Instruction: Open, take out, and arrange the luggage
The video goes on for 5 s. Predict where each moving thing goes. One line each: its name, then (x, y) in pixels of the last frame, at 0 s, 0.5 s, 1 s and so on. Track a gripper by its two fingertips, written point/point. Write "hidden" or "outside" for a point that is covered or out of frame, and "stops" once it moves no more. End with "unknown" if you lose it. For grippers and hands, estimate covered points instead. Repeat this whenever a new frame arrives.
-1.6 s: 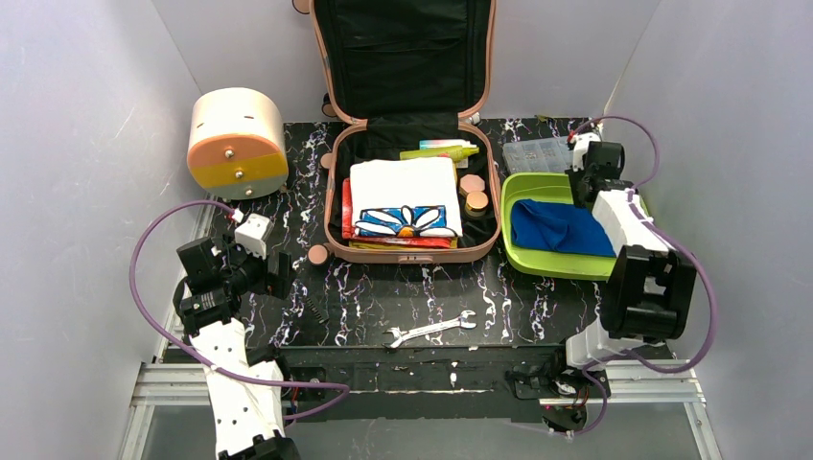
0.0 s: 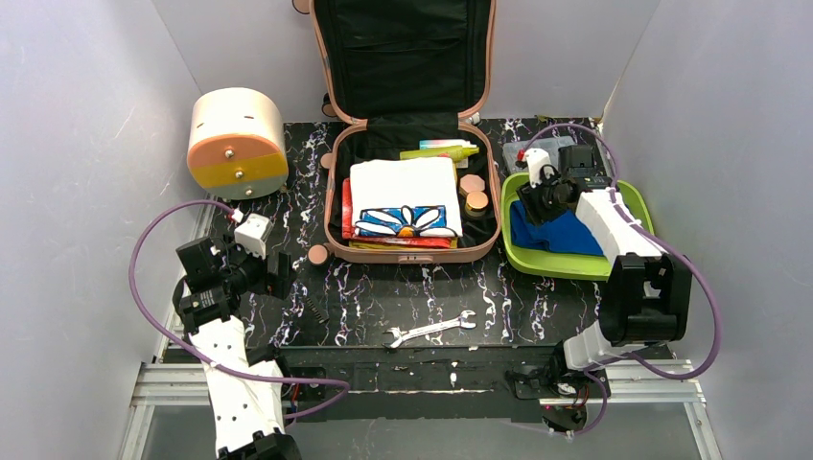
robot's left gripper: (262, 259)/(298, 272) (262, 260)/(298, 272) (262, 260)/(297, 272) (262, 260)/(297, 272) (262, 260)/(297, 272) (261, 260)/(297, 272) (262, 260)/(297, 272) (261, 260)/(297, 272) (254, 237)/(290, 250) (364, 195)/(379, 232) (420, 205)/(424, 241)
robot's right gripper: (526, 220)/(540, 210) (517, 217)/(529, 210) (517, 217)/(530, 210) (517, 217)/(522, 214) (515, 214)/(515, 214) (506, 209)/(522, 204) (518, 205)/(528, 202) (525, 232)/(525, 232) (530, 218)/(539, 216) (507, 179)/(534, 167) (500, 200)/(524, 189)

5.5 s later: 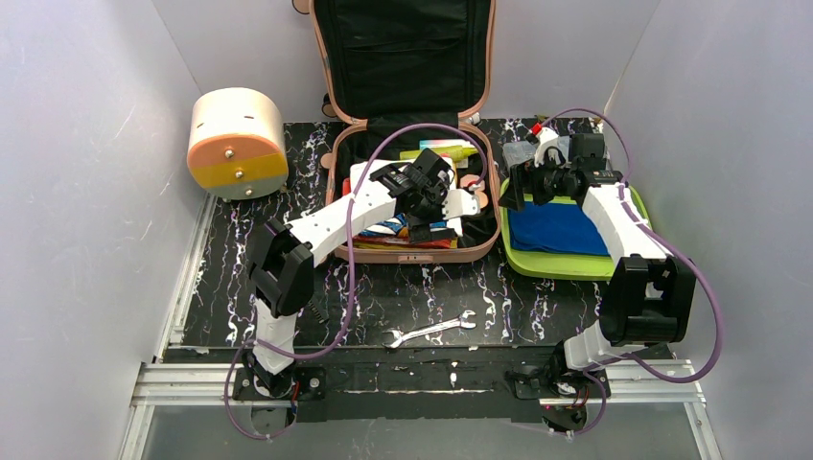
robot's left gripper: (423, 202)/(426, 238) (422, 210)/(424, 238) (422, 221)/(423, 224) (420, 214)/(421, 217) (417, 206)/(419, 208) (417, 207)/(419, 209) (416, 205)/(417, 208) (416, 205)/(417, 207) (415, 204)/(417, 207) (416, 205)/(417, 207) (402, 194)/(418, 218)
robot's right gripper: (499, 201)/(523, 190) (498, 203)/(521, 192) (488, 188)/(508, 181) (460, 190)/(477, 197) (448, 186)/(464, 199) (438, 186)/(453, 203) (442, 189)/(461, 204) (449, 179)/(466, 197) (441, 188)/(460, 204) (431, 191)/(449, 207) (430, 190)/(445, 205)

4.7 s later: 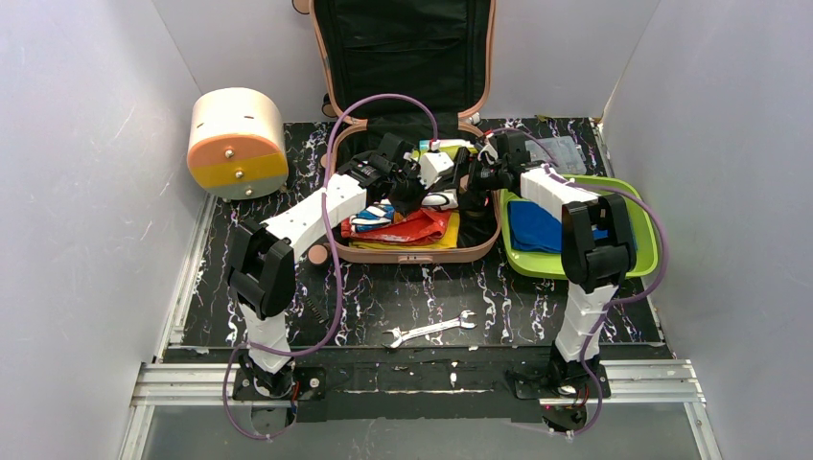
white daisy-print towel: (404, 192) (404, 196) (403, 196) (402, 196) (406, 195) (420, 199) stops
red tie-dye cloth: (398, 207) (398, 207) (396, 207) (395, 207) (400, 208) (413, 210) stops
robot's left gripper: (416, 205)/(417, 207) (401, 194)/(418, 218) (374, 183)/(397, 212) (274, 223)/(307, 245) (255, 253)/(291, 272) (258, 254)/(294, 271) (261, 257)/(297, 274) (261, 257)/(298, 273) (262, 257)/(298, 273) (264, 258)/(299, 274) (271, 249)/(304, 266)
robot's right gripper: (431, 191)/(448, 207) (430, 190)/(445, 206) (433, 196)/(441, 204) (434, 202)/(434, 202) (437, 199)/(437, 199) (462, 210)/(462, 210) (463, 208)/(466, 208) (461, 206)/(468, 207) (464, 203)/(464, 203) (455, 186)/(455, 186) (458, 202)/(465, 202)

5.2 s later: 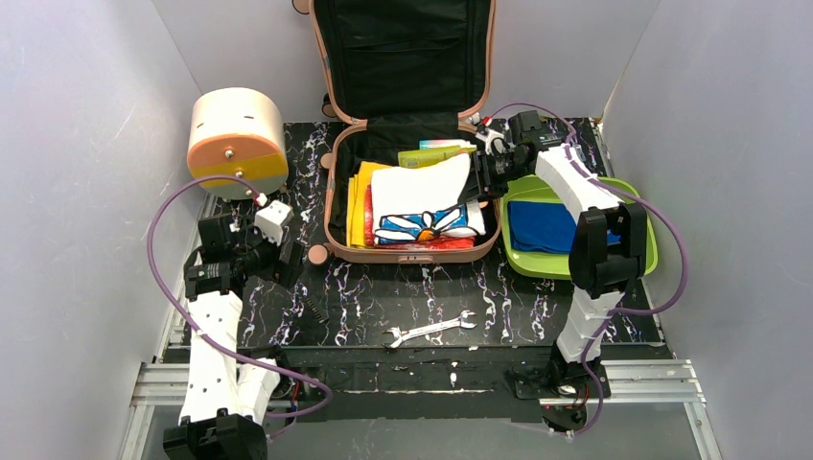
robot's left gripper: (271, 249)/(305, 267) (277, 244)/(308, 262) (304, 232)/(331, 258) (379, 203)/(395, 238) (452, 222)/(457, 260) (461, 209)/(464, 248) (460, 200)/(460, 240) (459, 210)/(456, 249) (462, 225)/(462, 244) (460, 232)/(460, 234) (456, 211)/(457, 213)
robot's right gripper: (457, 201)/(465, 202) (453, 201)/(461, 202) (452, 192)/(461, 194) (451, 199)/(459, 201) (481, 185)/(491, 190) (512, 186)/(520, 191) (514, 192)/(520, 199) (515, 191)/(522, 197) (511, 197)/(518, 204) (496, 197)/(504, 204) (482, 191)/(492, 207)

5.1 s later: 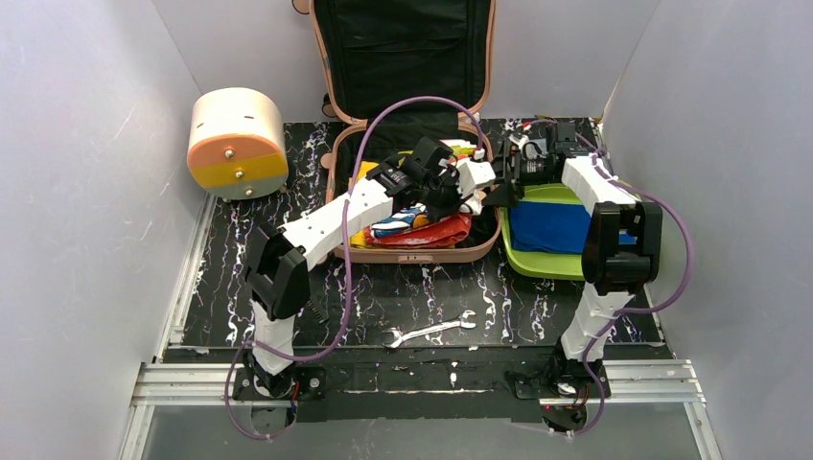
robot's left gripper: (456, 211)/(457, 212) (455, 210)/(455, 212) (450, 200)/(453, 207) (450, 202)/(459, 225) (455, 216)/(462, 241) (393, 198)/(406, 223) (313, 201)/(335, 223) (280, 232)/(306, 250) (284, 236)/(311, 255) (290, 233)/(316, 255) (292, 235)/(318, 256)
robot's right gripper: (471, 184)/(480, 202) (458, 179)/(466, 198) (457, 176)/(468, 194) (458, 175)/(470, 191) (456, 186)/(467, 201) (445, 200)/(456, 209) (454, 207)/(454, 207) (452, 189)/(452, 190) (465, 195)/(465, 195) (475, 206)/(479, 206) (481, 206)/(481, 206)

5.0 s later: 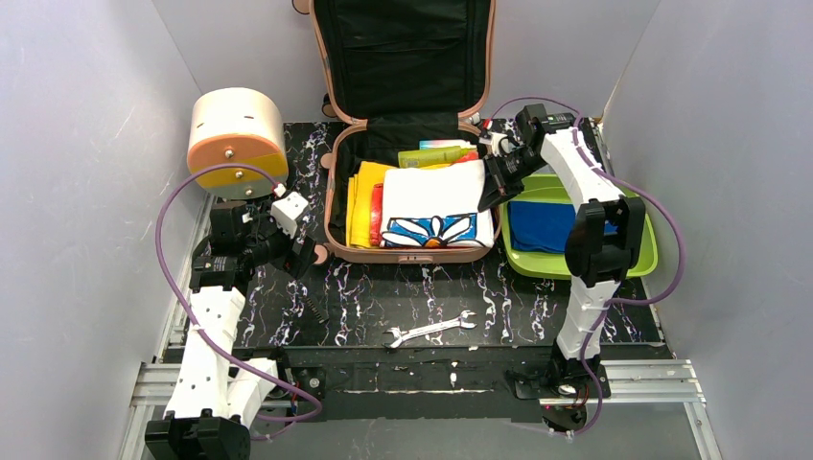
white daisy-print towel: (437, 206) (451, 204) (464, 202) (478, 200) (480, 200) (480, 200) (490, 205) (520, 215) (543, 223) (557, 224) (563, 221)
robot's right gripper: (480, 209)/(480, 209) (501, 188)/(501, 188) (529, 202)/(529, 202) (518, 209)/(525, 220) (515, 208)/(515, 221) (509, 215)/(509, 215) (524, 225)/(524, 225) (561, 239)/(561, 239) (579, 242)/(579, 242) (590, 233)/(590, 233) (593, 237)/(593, 237)

